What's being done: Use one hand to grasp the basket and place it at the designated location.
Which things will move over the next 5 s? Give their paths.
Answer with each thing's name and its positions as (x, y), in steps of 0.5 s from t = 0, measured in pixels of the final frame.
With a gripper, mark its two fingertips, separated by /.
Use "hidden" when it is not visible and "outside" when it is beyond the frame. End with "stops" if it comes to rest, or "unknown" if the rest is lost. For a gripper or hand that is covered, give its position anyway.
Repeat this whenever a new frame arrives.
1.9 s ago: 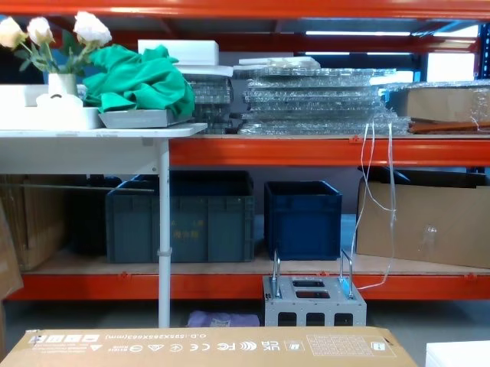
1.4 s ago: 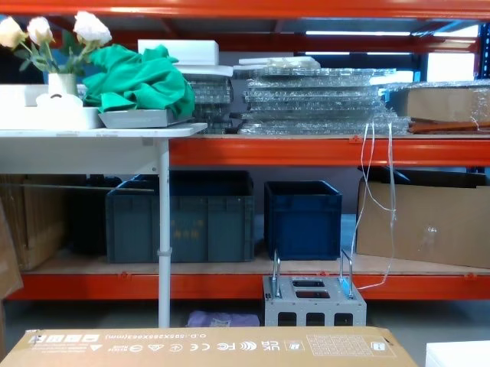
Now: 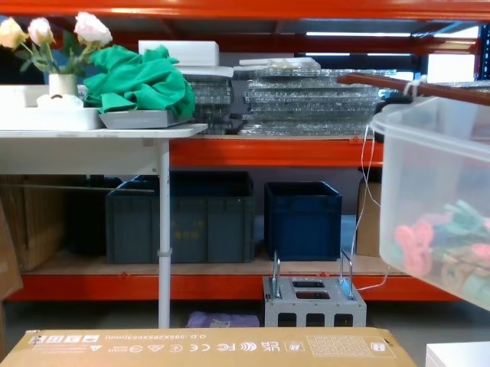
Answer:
clear plastic basket with brown handle: (438, 193) (408, 220) (377, 244) (353, 262) (329, 278) (306, 294) (306, 309) (306, 324) (306, 333) (308, 338) (312, 341)
black robot gripper: outside (475, 150)/(476, 146) (445, 173)/(446, 169) (416, 214)/(417, 209) (390, 258)/(391, 251) (364, 301)/(364, 294) (364, 329)/(363, 325) (363, 356)/(361, 355) (364, 365)/(361, 365) stops

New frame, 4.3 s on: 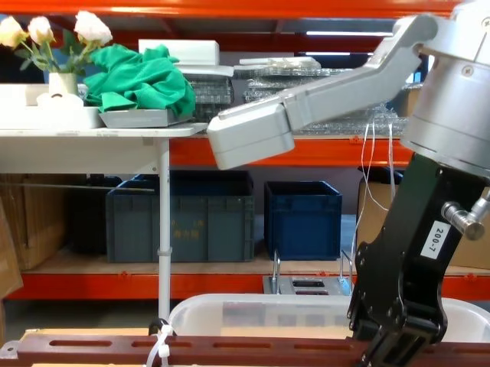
clear plastic basket with brown handle: (306, 336) (310, 340) (314, 343) (318, 345) (318, 347) stops
black robot gripper: (365, 365)/(363, 365) (367, 365)/(364, 365) (367, 365)/(364, 365) (371, 365)/(366, 365) (375, 365)/(361, 364) (380, 365)/(350, 342) (372, 348)/(352, 285) (380, 289)/(361, 239) (384, 255)/(366, 212) (372, 321)/(356, 260) (363, 365)/(350, 303)

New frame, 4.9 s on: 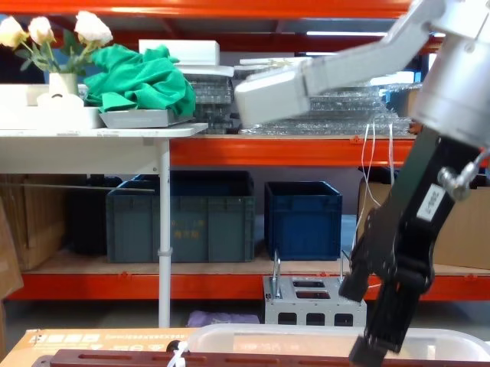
clear plastic basket with brown handle: (318, 349) (318, 349) (318, 349) (318, 349) (315, 345) (312, 340) (310, 335) (313, 326) (324, 312) (340, 297) (355, 283)
black robot gripper: (363, 365)/(350, 299) (364, 365)/(348, 322) (365, 365)/(346, 344) (366, 365)/(345, 365) (359, 365)/(345, 365) (353, 365)/(346, 365) (350, 365)/(348, 365) (353, 361)/(351, 358) (361, 336)/(359, 331) (375, 297)/(374, 293) (388, 259)/(390, 255)

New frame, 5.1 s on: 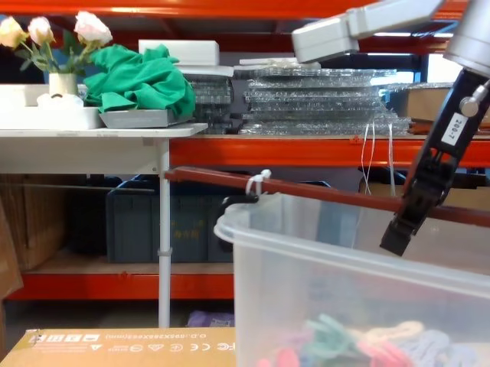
clear plastic basket with brown handle: (358, 280) (387, 265) (420, 241) (450, 225) hidden hidden hidden hidden hidden hidden hidden
black robot gripper: (391, 252)/(393, 248) (422, 222)/(424, 219) (479, 191)/(482, 188) outside outside outside outside outside outside outside outside

